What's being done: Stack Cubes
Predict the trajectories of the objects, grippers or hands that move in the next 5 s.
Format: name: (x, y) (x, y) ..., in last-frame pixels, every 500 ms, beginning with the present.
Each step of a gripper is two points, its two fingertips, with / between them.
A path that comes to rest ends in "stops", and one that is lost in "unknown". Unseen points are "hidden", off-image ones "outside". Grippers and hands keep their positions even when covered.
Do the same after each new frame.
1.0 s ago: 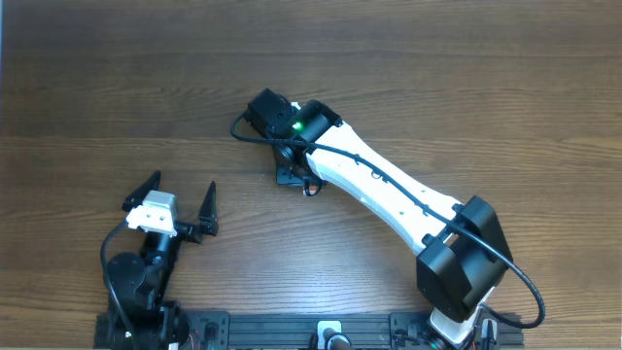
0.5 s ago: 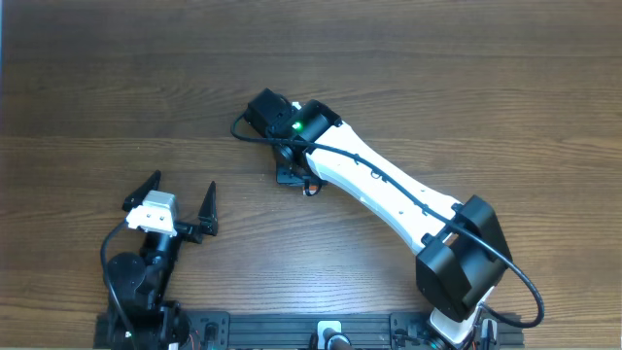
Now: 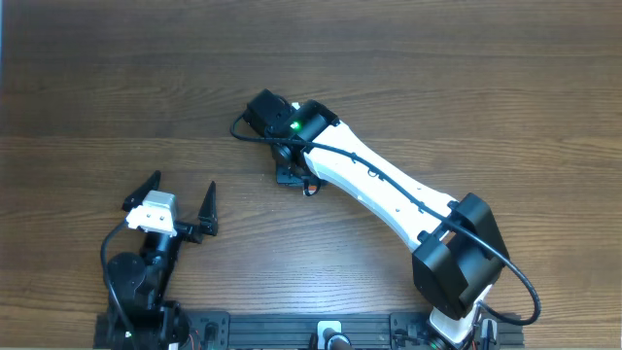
right gripper: (294, 170)/(325, 170) (294, 169)/(325, 169) (293, 168)/(325, 168) (292, 168)/(325, 168) (324, 143)/(357, 143) (377, 102)/(411, 102) (421, 77)/(457, 77) (425, 109)/(470, 111) (430, 142)/(483, 146) (432, 169)/(493, 173) (428, 173)/(487, 175)

